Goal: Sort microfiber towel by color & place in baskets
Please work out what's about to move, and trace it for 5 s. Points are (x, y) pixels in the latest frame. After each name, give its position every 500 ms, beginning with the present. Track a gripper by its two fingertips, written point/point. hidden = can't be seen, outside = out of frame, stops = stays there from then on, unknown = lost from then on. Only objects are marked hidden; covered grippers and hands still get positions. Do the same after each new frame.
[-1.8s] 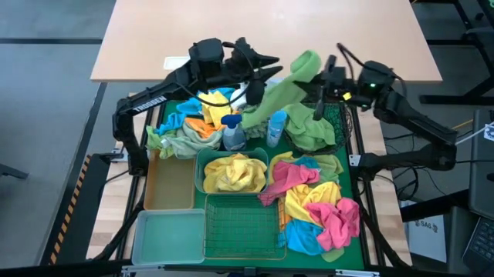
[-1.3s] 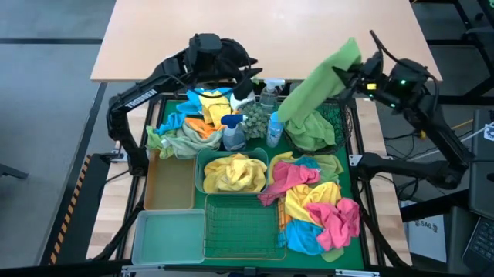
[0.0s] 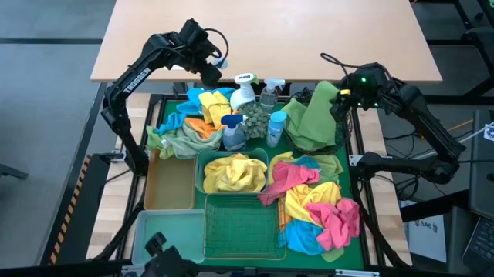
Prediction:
yellow microfiber towel: (215, 109) (215, 109) (215, 109) (215, 109) (215, 109) (215, 109) (216, 109) (216, 109) (216, 109) (202, 105) (202, 114)
robot's left gripper: (209, 68)/(214, 73) (208, 92)/(212, 97) (209, 97)/(213, 102) (208, 105)/(211, 110) (210, 110)/(210, 110) (209, 109)/(209, 109) (209, 105)/(213, 110) (210, 106)/(213, 110) (211, 109)/(211, 109) (203, 96)/(203, 96) (191, 82)/(191, 82)

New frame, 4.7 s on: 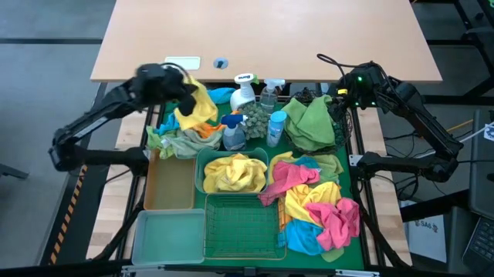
yellow microfiber towel: (196, 104) (208, 124) (220, 144) (227, 156) (233, 166) stops
robot's left gripper: (197, 87)/(197, 87) (191, 91)/(191, 91) (217, 127)/(217, 127) (233, 153)/(233, 153) (234, 171)/(234, 171) (234, 170)/(234, 175) (237, 166)/(238, 171) (245, 162)/(246, 168) (248, 169)/(249, 175) (251, 174)/(251, 181) (251, 158)/(250, 166)
robot's right gripper: (327, 103)/(336, 94) (327, 103)/(336, 94) (327, 103)/(336, 94) (327, 103)/(336, 94) (321, 111)/(327, 102) (312, 142)/(313, 132) (314, 172)/(314, 159) (319, 196)/(318, 181) (318, 213)/(318, 198) (317, 212)/(317, 203) (318, 211)/(318, 210)

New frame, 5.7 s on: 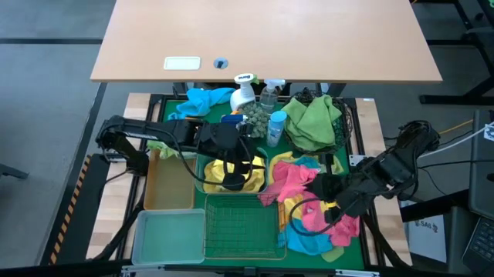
pink microfiber towel: (310, 206) (287, 181) (272, 172) (240, 185) (201, 207) (177, 230) (177, 235) (177, 240) stops
robot's left gripper: (266, 160)/(264, 168) (272, 165)/(269, 179) (271, 162)/(271, 166) (237, 174)/(237, 174) (184, 205)/(184, 206) (173, 229)/(173, 229) (179, 234)/(179, 234) (177, 236)/(178, 240) (180, 230)/(184, 236) (201, 201)/(204, 208) (217, 169)/(218, 176)
robot's right gripper: (301, 187)/(301, 187) (279, 166)/(279, 166) (272, 166)/(272, 165) (273, 177)/(272, 166) (281, 179)/(278, 165) (293, 184)/(290, 170) (307, 202)/(304, 189) (312, 208)/(308, 196) (312, 208)/(308, 196) (309, 215)/(306, 202) (302, 224)/(303, 211)

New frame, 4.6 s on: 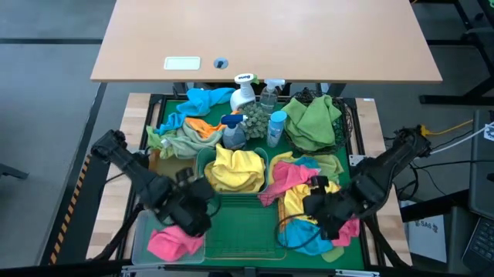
yellow microfiber towel: (312, 202) (312, 202) (312, 202) (302, 199) (280, 192) (264, 184) (249, 176) (236, 169) stops
robot's left gripper: (206, 193)/(208, 200) (219, 165)/(219, 173) (220, 160)/(220, 167) (202, 136)/(203, 143) (188, 128)/(190, 135) (190, 131)/(192, 137) (190, 131)/(192, 137) (189, 131)/(191, 137) (189, 131)/(191, 137) (189, 131)/(191, 137) (185, 137)/(186, 143)
robot's right gripper: (308, 218)/(306, 205) (300, 221)/(302, 209) (302, 219)/(304, 210) (302, 207)/(302, 207) (281, 175)/(281, 174) (249, 153)/(249, 153) (234, 155)/(234, 155) (234, 170)/(234, 169) (236, 172)/(235, 171) (236, 176)/(235, 165) (243, 170)/(242, 159)

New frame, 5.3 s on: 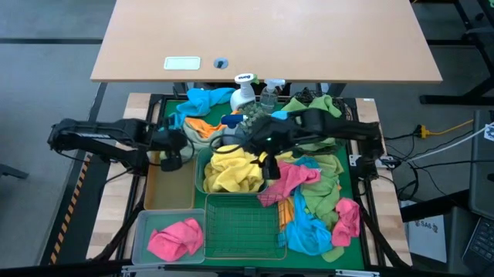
pale gray-green microfiber towel: (192, 142) (192, 142) (193, 142) (194, 142) (197, 140) (203, 133) (208, 135) (213, 138) (213, 137) (236, 132) (275, 119)
robot's left gripper: (182, 141)/(183, 147) (186, 139)/(187, 145) (186, 138)/(187, 146) (187, 141)/(188, 149) (195, 140)/(195, 140) (201, 125)/(201, 125) (213, 118)/(213, 119) (215, 121)/(215, 122) (215, 117)/(215, 120) (210, 119)/(211, 126) (209, 120)/(211, 127)
robot's right gripper: (252, 162)/(250, 149) (252, 161)/(251, 148) (252, 161)/(251, 148) (253, 162)/(251, 149) (252, 162)/(250, 149) (228, 140)/(229, 125) (216, 127)/(219, 112) (211, 132)/(213, 117) (215, 128)/(215, 125) (242, 118)/(242, 116) (287, 89)/(288, 88)

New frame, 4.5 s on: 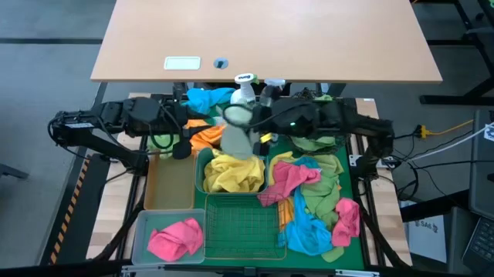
pale gray-green microfiber towel: (236, 132) (275, 119) (315, 105) (328, 106) (324, 115) (320, 124) (316, 127) stops
robot's left gripper: (210, 119)/(211, 126) (209, 120)/(211, 127) (209, 120)/(210, 128) (209, 120)/(210, 128) (209, 121)/(210, 128) (205, 114)/(207, 121) (186, 109)/(189, 115) (176, 116)/(180, 120) (175, 125)/(179, 129) stops
robot's right gripper: (242, 118)/(242, 116) (287, 89)/(288, 88) (329, 66)/(330, 66) (310, 96)/(311, 96) (303, 129)/(304, 128) (304, 132)/(305, 130) (308, 135)/(314, 128) (311, 125)/(318, 117) stops

